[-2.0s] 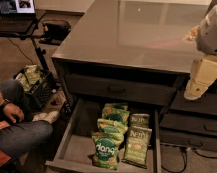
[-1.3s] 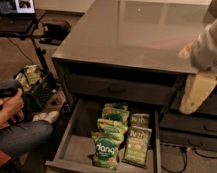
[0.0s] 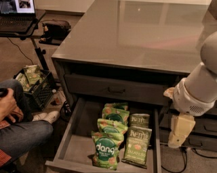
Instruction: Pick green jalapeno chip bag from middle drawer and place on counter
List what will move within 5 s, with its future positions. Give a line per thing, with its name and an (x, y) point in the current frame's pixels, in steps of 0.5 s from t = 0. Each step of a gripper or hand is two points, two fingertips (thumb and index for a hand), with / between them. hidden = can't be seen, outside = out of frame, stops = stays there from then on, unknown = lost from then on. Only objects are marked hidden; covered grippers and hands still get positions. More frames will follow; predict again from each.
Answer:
robot gripper: (173, 146)/(165, 94) (166, 150)/(159, 103) (160, 152)/(155, 109) (156, 155)/(152, 115) (149, 162)/(148, 123) (144, 163)/(146, 127) (143, 164)/(145, 129) (139, 158)/(144, 128) (135, 153)/(144, 127) (135, 150)/(144, 127) (135, 148)/(143, 126)
human hand (holding controller) on the left: (10, 89)/(6, 92) (16, 91)/(13, 94) outside outside (13, 83)/(9, 87) outside (2, 85)/(0, 89) (7, 83)/(5, 87) (13, 83)/(10, 87) (17, 83)/(14, 87) (21, 83)/(17, 87)

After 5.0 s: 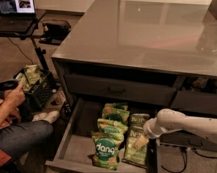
green Kettle jalapeno chip bag: (137, 147) (137, 147) (137, 147) (137, 146) (137, 145) (137, 145) (137, 144) (139, 139) (141, 135) (141, 134) (141, 133)
green Kettle jalapeno chip bag: (139, 130) (139, 130) (139, 130) (139, 131) (139, 131) (139, 131) (139, 130) (140, 127) (140, 124) (139, 125) (137, 126)
robot gripper: (135, 148)/(143, 126) (134, 147)/(143, 127) (134, 148)/(142, 128) (133, 147)/(140, 131) (134, 144)/(139, 134) (134, 144)/(139, 134) (135, 143)/(140, 133) (137, 138)/(141, 130) (140, 133)/(143, 127) stops
human hand (holding controller) on the left: (21, 83)/(17, 87) (24, 88)/(20, 91) (23, 90)/(19, 93) (11, 86)/(16, 88) (3, 84)/(8, 88) outside outside outside outside outside outside

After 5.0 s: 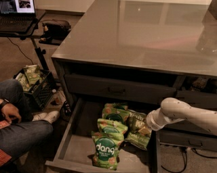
green Kettle jalapeno chip bag: (141, 133) (140, 132) (138, 130) (138, 132) (137, 134) (137, 135) (137, 135) (136, 138) (136, 142) (135, 143) (136, 138)
robot gripper: (140, 132)/(143, 126) (140, 133)/(143, 125) (139, 135)/(143, 121) (140, 136)/(145, 118) (142, 137)/(147, 116) (142, 138)/(147, 114) (139, 139)/(144, 114) (137, 139)/(143, 119) (136, 136)/(141, 124) (137, 132)/(139, 127) (138, 129)/(140, 125)

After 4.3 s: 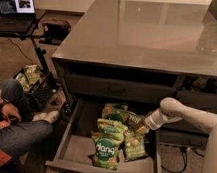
green Kettle jalapeno chip bag: (135, 144) (136, 140) (137, 135) (139, 132) (143, 130) (149, 128) (152, 125) (154, 119) (157, 111) (159, 104) (162, 96)
robot gripper: (136, 132)/(139, 128) (138, 130)/(139, 126) (139, 127)/(140, 124) (142, 125)/(142, 122) (148, 124)/(148, 121) (155, 122)/(155, 119) (159, 119)/(159, 116) (162, 112)/(162, 109) (164, 104)/(164, 100) (166, 97)/(166, 93) (171, 89)/(171, 84)

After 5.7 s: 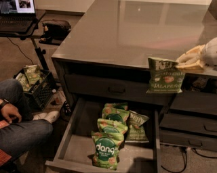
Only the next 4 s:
green Kettle jalapeno chip bag: (166, 76) (168, 64) (169, 52) (166, 46) (161, 43) (155, 43) (147, 46) stops
robot gripper: (176, 67)/(176, 63) (177, 52)/(177, 48) (177, 39)/(177, 35) (173, 31)/(173, 27) (167, 27)/(167, 23) (160, 27)/(160, 23) (151, 31)/(150, 27) stops

